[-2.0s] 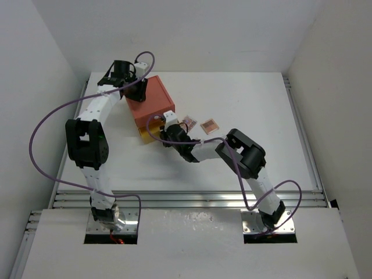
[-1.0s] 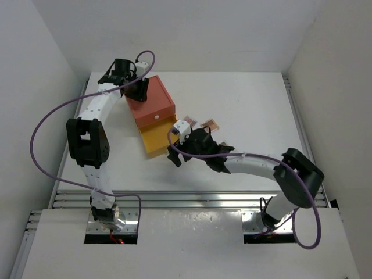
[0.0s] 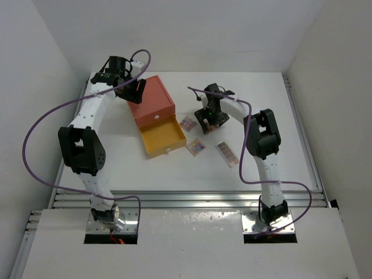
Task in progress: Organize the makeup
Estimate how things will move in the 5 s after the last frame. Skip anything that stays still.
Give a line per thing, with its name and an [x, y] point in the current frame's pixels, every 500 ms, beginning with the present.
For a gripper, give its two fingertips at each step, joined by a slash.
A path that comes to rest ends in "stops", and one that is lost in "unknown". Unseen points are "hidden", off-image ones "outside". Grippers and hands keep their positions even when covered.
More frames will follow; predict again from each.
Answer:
square brown four-pan palette: [212, 126] [213, 126] [179, 119] [169, 134] [167, 135] stops
square mauve round-pan palette: [188, 123] [188, 123] [188, 123] hidden hidden [188, 123] [188, 123] [188, 123] [188, 123] [193, 123] [204, 121]
robot's left gripper: [130, 97]/[141, 101] [127, 100]/[139, 105] [122, 102]/[134, 106] stops
robot's right gripper: [205, 133]/[219, 126] [208, 133]/[218, 128] [178, 121]/[189, 114] [165, 140]/[176, 136] [160, 138]/[174, 132] [153, 124]/[167, 118] [194, 115]/[208, 111] [189, 131]/[201, 123] [184, 128]/[195, 119] [187, 126]/[196, 121] [202, 121]/[214, 117]

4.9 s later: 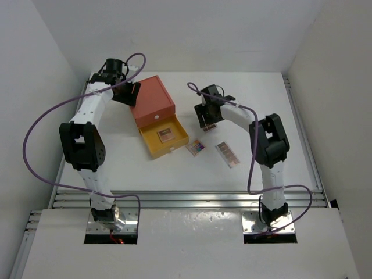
square mauve round-pan palette: [208, 124] [182, 123] [158, 141] [155, 143] stops
square multicolour palette: [196, 147] [196, 147] [196, 147] [196, 147] [196, 147] [196, 147] [200, 151] [188, 141] [172, 134] [171, 138] [171, 139]
robot's right gripper: [202, 126]/[214, 122] [167, 124]/[178, 119] [157, 139]/[168, 134] [151, 135]/[167, 126] [188, 148]/[203, 137] [191, 155]/[204, 143] [192, 152]/[203, 144] [184, 146]/[195, 136] [165, 133]/[177, 126] [158, 133]/[174, 125] [192, 127]/[208, 115]

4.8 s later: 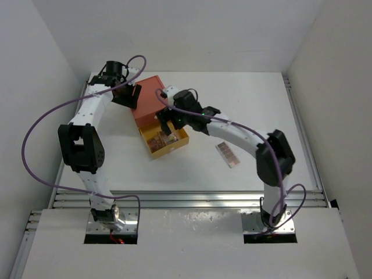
yellow drawer: [163, 136] [163, 136] [163, 136] [163, 136] [163, 136] [163, 136] [163, 136] [163, 136] [163, 136] [159, 129] [154, 120]
square mauve round-pan palette: [155, 143] [155, 143] [155, 143] [155, 143] [155, 143] [155, 143] [155, 144] [155, 144] [155, 144] [152, 135] hidden
square multicolour palette: [171, 139] [171, 139] [171, 139] [171, 139] [171, 139] [171, 139] [171, 139] [171, 139] [171, 139] [166, 131] hidden
long rectangular eyeshadow palette: [227, 154] [228, 153] [229, 151] [221, 141] [189, 127] [166, 128] [164, 134] [163, 134] [163, 134] [160, 127] hidden
robot's right gripper: [163, 128]/[179, 116] [223, 161]/[240, 152] [226, 163]/[240, 155] [228, 157]/[235, 152] [194, 126]/[194, 116] [174, 134]/[170, 124] [173, 138]/[167, 120] [166, 126]/[168, 106] [179, 137]/[179, 137] [173, 143]/[173, 143] [162, 128]/[162, 128]

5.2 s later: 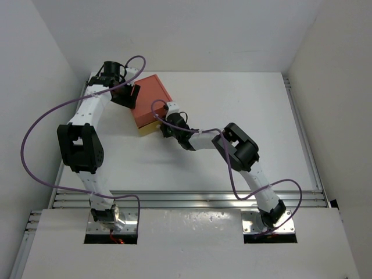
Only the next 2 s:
robot's left gripper: [123, 102]/[135, 107] [123, 102]/[135, 106] [122, 101]/[134, 106] [82, 78]/[103, 78] [69, 117]/[89, 112]
robot's right gripper: [162, 127]/[162, 127] [163, 125]/[164, 125] [201, 126]/[214, 123] [240, 137]/[261, 137] [245, 136]/[266, 138]

